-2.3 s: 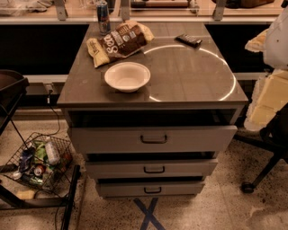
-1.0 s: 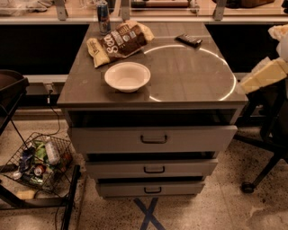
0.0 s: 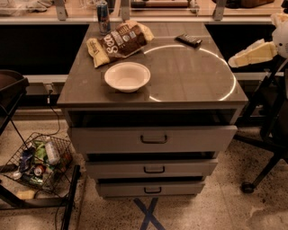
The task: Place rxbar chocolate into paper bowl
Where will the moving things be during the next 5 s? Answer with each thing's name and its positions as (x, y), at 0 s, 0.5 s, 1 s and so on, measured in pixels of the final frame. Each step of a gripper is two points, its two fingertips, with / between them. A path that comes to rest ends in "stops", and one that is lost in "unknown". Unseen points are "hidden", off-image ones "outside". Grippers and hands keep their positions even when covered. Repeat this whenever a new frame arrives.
robot gripper with yellow fingers: (230, 63)/(272, 17) (218, 56)/(261, 15) (203, 47)/(244, 13) (197, 43)/(236, 12) (194, 45)/(230, 19) (186, 49)/(220, 27) (184, 49)/(217, 29) (184, 46)/(217, 27) (182, 44)/(215, 26) (180, 42)/(212, 26) (178, 44)/(209, 27)

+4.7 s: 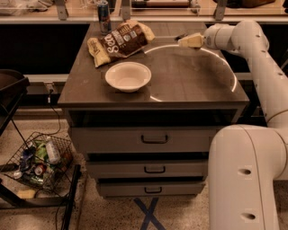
dark chocolate rxbar: (189, 40) (189, 40) (189, 40) (189, 40) (186, 40) (181, 40) (178, 40) (177, 40) (177, 40) (181, 33) hidden
robot gripper with yellow fingers: (178, 43)/(211, 26) (177, 45)/(209, 28) (175, 47)/(206, 30) (172, 49)/(202, 34) (172, 49)/(197, 36) (174, 47)/(191, 38) (176, 45)/(185, 38) (179, 44)/(183, 39) (180, 43)/(183, 40) (184, 32)/(187, 28) outside

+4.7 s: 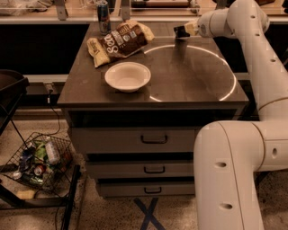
dark chocolate rxbar: (182, 31) hidden hidden (209, 1) (202, 18) (180, 42) (164, 52) (154, 54) (145, 50) (140, 51) (136, 53)
robot gripper with yellow fingers: (185, 28)/(188, 24) outside outside outside (206, 3)/(208, 0) (183, 27)/(184, 23) (167, 37)/(169, 33) (156, 38)/(157, 33) (146, 35)/(147, 30) (139, 33)/(140, 29) (136, 37)/(137, 32)

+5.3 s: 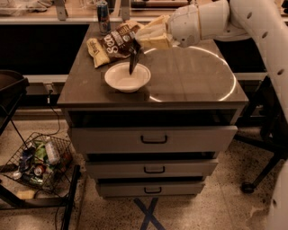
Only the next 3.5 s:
dark chocolate rxbar: (135, 56) (131, 62) (128, 66) (127, 69) (125, 68) (124, 68) (122, 68) (120, 77)
white paper bowl: (127, 77) (127, 77) (127, 77) (127, 76) (126, 75) (126, 73) (124, 73) (118, 75)
robot gripper with yellow fingers: (135, 40)/(136, 35) (133, 44)/(134, 40) (132, 49)/(133, 44) (130, 52)/(131, 47) (129, 53)/(130, 48) (128, 54)/(129, 49) (126, 54)/(127, 49) (132, 72)/(130, 37)

